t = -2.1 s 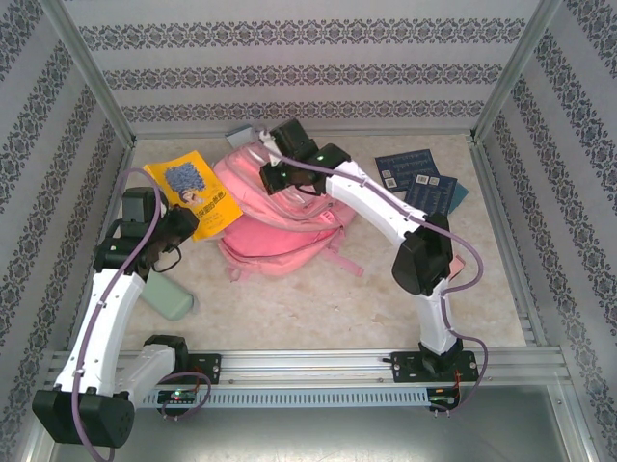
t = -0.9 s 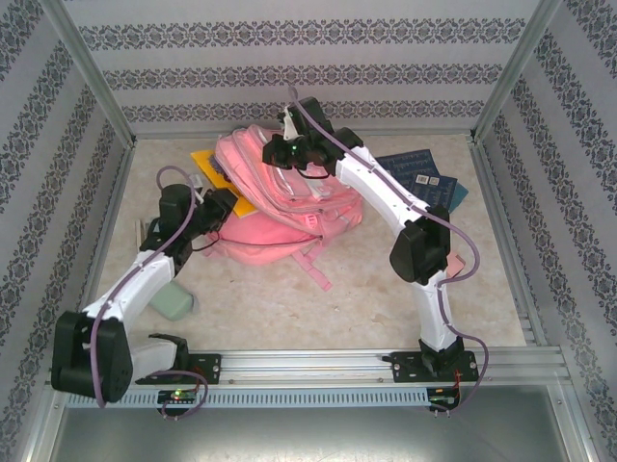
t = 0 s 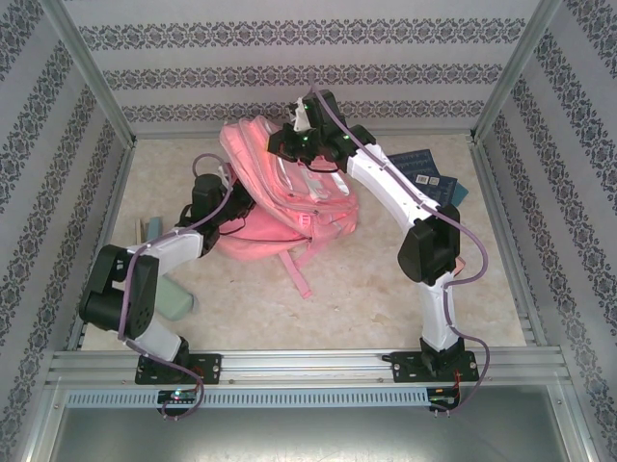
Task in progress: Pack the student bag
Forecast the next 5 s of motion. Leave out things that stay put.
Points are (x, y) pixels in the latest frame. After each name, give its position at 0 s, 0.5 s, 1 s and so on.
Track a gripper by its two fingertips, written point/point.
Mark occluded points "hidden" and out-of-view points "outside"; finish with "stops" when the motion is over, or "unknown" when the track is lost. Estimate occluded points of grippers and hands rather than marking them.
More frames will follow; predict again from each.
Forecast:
pink backpack: (284, 192) (280, 192) (283, 196) (288, 203) stops
dark blue book: (427, 201) (427, 201) (427, 201) (427, 201) (427, 201) (427, 201) (425, 203) (391, 227) (377, 252) (371, 261) (371, 261)
robot's left gripper: (263, 187)/(265, 184) (292, 195)/(294, 192) (272, 212)/(290, 197) (222, 221)/(248, 202) (209, 213)/(239, 197) (230, 210)/(261, 198) (241, 212)/(272, 201) (252, 213)/(283, 204) (293, 223)/(322, 217) (338, 248)/(358, 247) (341, 258)/(361, 259)
robot's right gripper: (268, 149)/(268, 149) (267, 149)/(268, 149) (269, 153)/(269, 153) (266, 162)/(272, 165) (310, 177)/(325, 182) (405, 189)/(408, 191) (407, 211)/(407, 211) (377, 237)/(377, 237) (354, 268)/(356, 269) (385, 263)/(393, 268) (383, 263)/(394, 269)

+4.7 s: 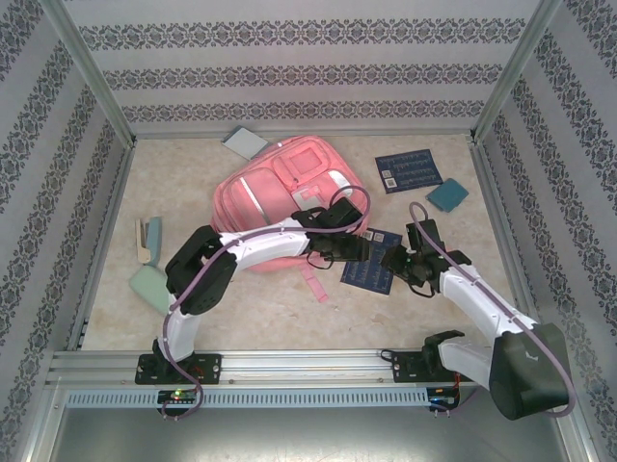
dark blue book: (371, 261) (371, 261) (372, 260) (372, 259) (371, 258) (374, 254) (373, 252) (369, 243) (360, 227) (369, 239) (384, 245)
robot's left gripper: (344, 255)/(363, 255) (341, 259)/(361, 261) (341, 260)/(360, 262) (343, 261)/(362, 262) (347, 261)/(363, 260) (362, 253)/(374, 248) (364, 254)/(371, 252) (360, 245)/(363, 244) (347, 231)/(350, 230) (358, 248)/(361, 248) (383, 251)/(385, 251)
robot's right gripper: (386, 263)/(397, 269) (382, 264)/(393, 271) (385, 262)/(397, 269) (385, 264)/(396, 270) (384, 264)/(393, 269) (382, 262)/(391, 267) (381, 260)/(389, 266) (384, 237)/(397, 244) (377, 212)/(393, 218) (389, 212)/(407, 220) (399, 215)/(417, 224)

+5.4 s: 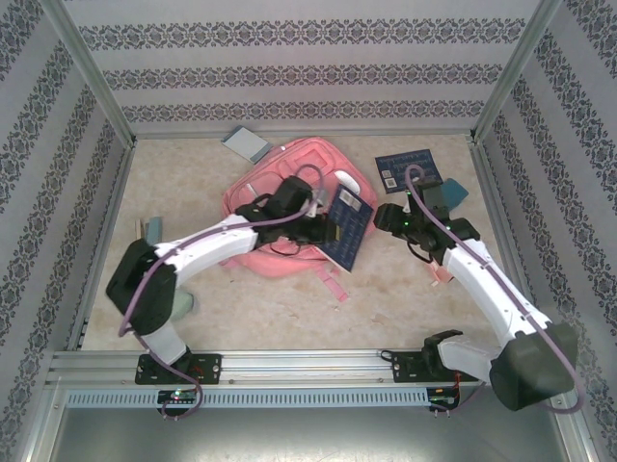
pink backpack: (299, 208) (299, 208) (299, 208) (299, 208) (298, 208) (300, 206) (303, 204) (304, 201) (306, 199) (311, 197) (311, 197)
dark blue book: (344, 228) (260, 213) (200, 210) (190, 221) (197, 224) (219, 215) (243, 203) (257, 196) hidden hidden hidden
robot's left gripper: (335, 236)/(337, 236) (246, 215)/(249, 214) (199, 226)/(203, 224) (192, 236)/(195, 234) (199, 239)/(202, 237) (206, 233)/(210, 231) (244, 216)/(247, 214) (276, 202)/(277, 200) (308, 199)/(310, 196) (295, 214)/(307, 203) (303, 209)/(310, 202)
robot's right gripper: (381, 217)/(400, 223) (317, 215)/(335, 215) (257, 222)/(272, 216) (253, 229)/(267, 221) (260, 222)/(260, 222) (290, 176)/(290, 176) (294, 168)/(294, 168) (289, 164)/(289, 164) (292, 162)/(292, 162) stops

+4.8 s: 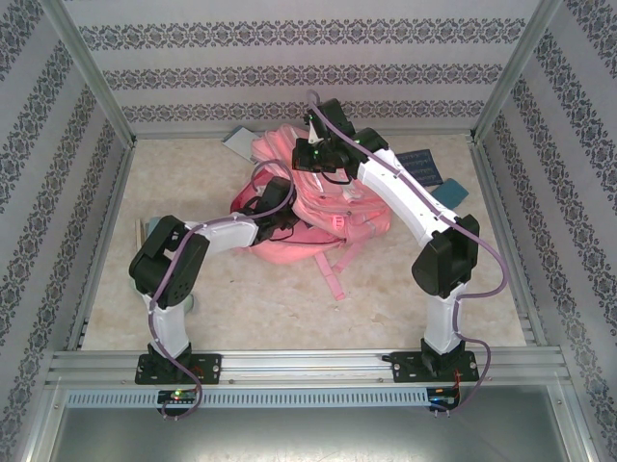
pink backpack: (311, 197) (312, 202) (299, 214) (287, 222) (287, 220) (290, 215) stops
dark blue book: (409, 171) (409, 171) (409, 171) (409, 171) (409, 171) (409, 171) (407, 174) (403, 179) (402, 185) (403, 193) (405, 201)
robot's left gripper: (300, 210)/(307, 204) (288, 219)/(301, 208) (233, 238)/(261, 220) (218, 237)/(251, 224) (187, 241)/(223, 235) (160, 235)/(198, 227) (183, 220)/(218, 206) (196, 213)/(229, 196) (219, 211)/(251, 196) (239, 206)/(272, 194) (239, 205)/(272, 194)
robot's right gripper: (296, 161)/(296, 161) (293, 168)/(296, 168) (315, 163)/(330, 167) (347, 171)/(359, 176) (313, 203)/(324, 205) (326, 184)/(337, 187) (377, 169)/(377, 169) (389, 186)/(389, 186) (395, 228)/(395, 228) (395, 222)/(395, 222) (389, 209)/(389, 209)

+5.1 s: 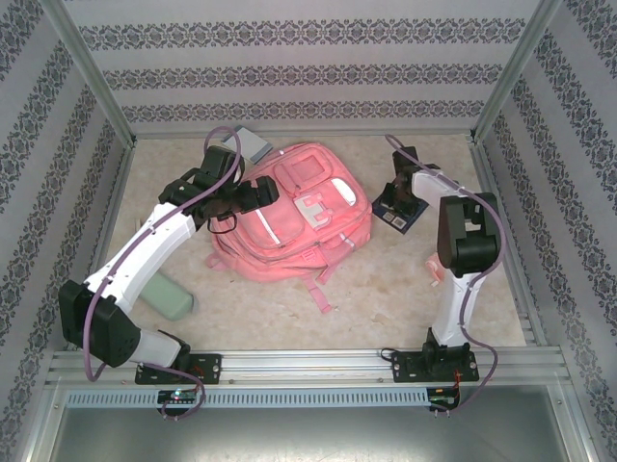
dark blue book: (405, 202) (408, 210) (399, 221) (389, 244) (382, 260) (383, 258) (382, 257) (382, 257) (379, 236) (375, 210) (371, 183)
robot's left gripper: (239, 205)/(272, 194) (244, 207)/(277, 196) (254, 210)/(287, 201) (291, 220)/(323, 215) (344, 258)/(360, 257) (355, 259)/(368, 261) (353, 262)/(362, 263) (353, 262)/(360, 263) (356, 263)/(363, 264) (357, 256)/(369, 257) (332, 204)/(354, 194)
robot's right gripper: (392, 211)/(392, 211) (403, 221)/(403, 221) (395, 219)/(395, 219) (376, 258)/(376, 258) (383, 253)/(392, 257) (396, 268)/(406, 275) (393, 275)/(404, 282) (389, 272)/(398, 279) (379, 252)/(385, 258) (388, 247)/(390, 248) (376, 201)/(378, 202)

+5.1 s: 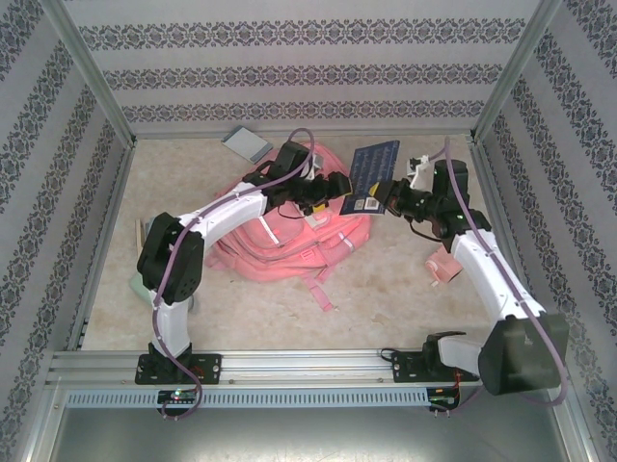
dark blue book: (370, 178) (357, 165) (353, 167) (350, 162) (306, 167) (249, 184) (193, 201) (194, 210) (210, 216) (238, 207) hidden
robot's left gripper: (328, 204)/(350, 192) (338, 186)/(349, 172) (331, 178)/(335, 171) (330, 172)/(331, 171) (286, 175)/(287, 174) (209, 190)/(211, 189) (176, 218)/(179, 216) (178, 229)/(180, 227) (190, 231)/(192, 230) (227, 214)/(228, 212) (269, 199)/(270, 197)
robot's right gripper: (372, 192)/(373, 193) (361, 178)/(362, 179) (359, 179)/(360, 180) (357, 175)/(357, 177) (332, 184)/(342, 189) (278, 211)/(292, 209) (243, 229)/(256, 222) (249, 226)/(249, 226) (271, 180)/(271, 180) (280, 169)/(280, 169) (278, 167)/(278, 167)

